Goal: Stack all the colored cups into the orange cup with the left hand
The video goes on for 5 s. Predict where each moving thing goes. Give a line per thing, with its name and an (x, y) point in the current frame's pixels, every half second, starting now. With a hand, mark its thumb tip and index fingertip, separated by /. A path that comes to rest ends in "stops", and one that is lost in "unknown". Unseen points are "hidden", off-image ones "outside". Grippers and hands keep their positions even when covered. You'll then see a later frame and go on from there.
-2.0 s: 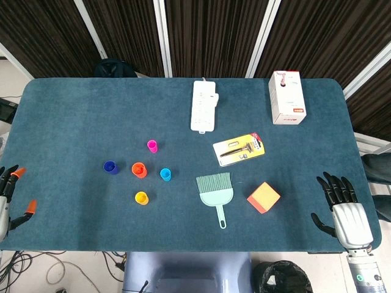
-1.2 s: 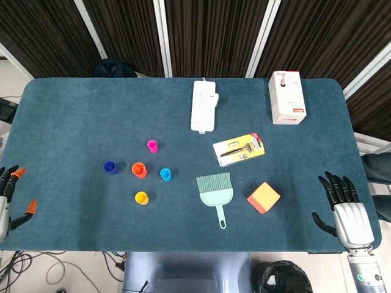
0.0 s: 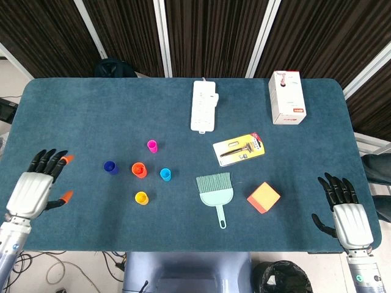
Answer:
dark blue cup: (111, 167) (111, 167) (111, 167) (111, 167) (111, 167) (111, 168) (117, 166) (125, 162) (132, 164) (137, 166) (138, 168)
left robot hand: (72, 191)/(73, 156) (92, 177)/(98, 145) (103, 177)/(109, 148) (107, 177)/(113, 151) (109, 178)/(114, 157) (110, 176)/(114, 160) (116, 173)/(120, 158) (124, 169)/(128, 154) (130, 170)/(135, 156) (135, 173)/(140, 159) (136, 174)/(144, 155)
right robot hand: (313, 214)/(318, 178) (313, 214)/(318, 178) (311, 214)/(316, 178) (312, 214)/(317, 177) (312, 213)/(317, 177) (313, 213)/(318, 177) (314, 212)/(320, 176) (315, 212)/(322, 175) (316, 211)/(324, 175) stops

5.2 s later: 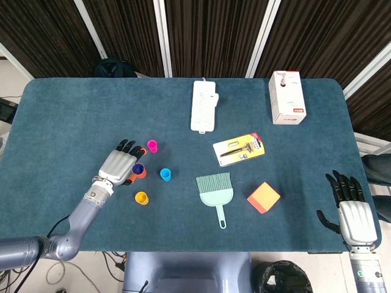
yellow cup: (142, 198) (142, 198) (142, 198) (142, 198) (142, 198) (142, 198) (142, 196) (146, 187) (139, 172) (134, 164) (138, 167)
left robot hand: (136, 175)/(145, 151) (132, 191)/(143, 166) (134, 201)/(146, 177) (136, 206)/(149, 185) (138, 206)/(149, 190) (139, 204)/(149, 191) (138, 201)/(148, 188) (143, 191)/(152, 178) (136, 177)/(144, 164) (131, 169)/(138, 156) (136, 172)/(144, 158)
right robot hand: (318, 211)/(326, 174) (320, 210)/(329, 174) (321, 210)/(331, 174) (322, 209)/(333, 173) stops

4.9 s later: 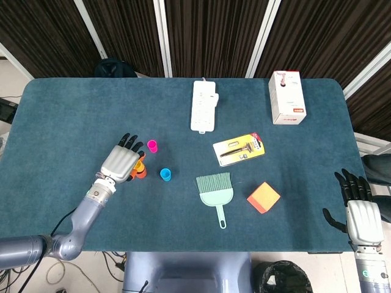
light blue cup: (166, 175) (166, 175) (166, 175) (166, 175) (166, 175) (166, 175) (166, 175) (165, 175) (163, 166) (147, 163) (141, 165)
left robot hand: (136, 171)/(144, 157) (135, 173)/(145, 157) (140, 175)/(151, 153) (152, 179)/(165, 156) (164, 184)/(177, 161) (165, 186)/(177, 165) (163, 184)/(175, 166) (163, 183)/(173, 167) (161, 174)/(170, 157) (143, 169)/(152, 153) (137, 171)/(145, 157)

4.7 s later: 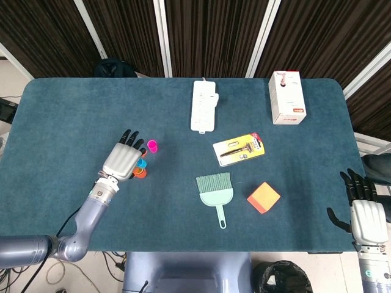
pink cup: (152, 146) (152, 146) (152, 146) (152, 146) (152, 146) (152, 146) (152, 146) (152, 147) (152, 146) (154, 145) (135, 152)
left robot hand: (136, 169)/(145, 154) (137, 172)/(145, 158) (136, 173)/(146, 153) (139, 167)/(149, 144) (145, 156)/(154, 133) (148, 153)/(156, 133) (150, 153)/(157, 136) (152, 153)/(158, 138) (152, 152)/(158, 138) (153, 150)/(159, 137) (133, 156)/(141, 142)
right robot hand: (328, 208)/(340, 172) (328, 208)/(341, 172) (328, 208)/(341, 172) (329, 207)/(342, 172) (331, 206)/(344, 171) (333, 206)/(345, 172) stops

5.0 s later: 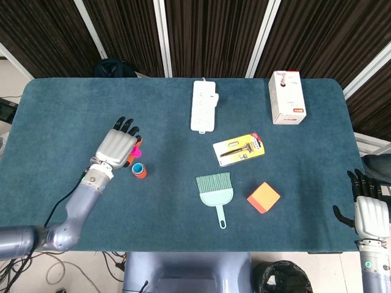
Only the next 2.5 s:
pink cup: (135, 152) (130, 161) (132, 164) (136, 166) (138, 168) (138, 168)
left robot hand: (133, 156)/(141, 142) (127, 165)/(136, 152) (130, 168)/(138, 155) (133, 170)/(142, 156) (135, 170)/(144, 155) (133, 167)/(144, 147)

